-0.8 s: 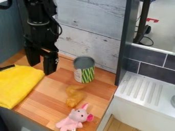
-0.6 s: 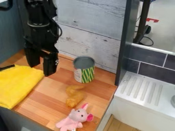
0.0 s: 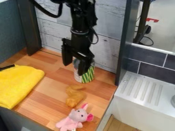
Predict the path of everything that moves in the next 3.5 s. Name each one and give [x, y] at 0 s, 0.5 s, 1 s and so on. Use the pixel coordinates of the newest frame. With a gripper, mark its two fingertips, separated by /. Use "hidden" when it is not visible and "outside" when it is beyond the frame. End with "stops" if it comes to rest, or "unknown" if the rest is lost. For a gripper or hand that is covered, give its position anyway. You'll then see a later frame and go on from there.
green bean can: [84, 69] [84, 69] [82, 70] [69, 66] [55, 60] [46, 60] stops
black robot gripper: [68, 64]/[82, 74] [78, 62]/[92, 72] [77, 64]/[91, 74] [63, 61]/[76, 71] [49, 56]/[62, 65] [40, 52]/[54, 60] [35, 42]/[49, 48] [27, 54]/[40, 59]

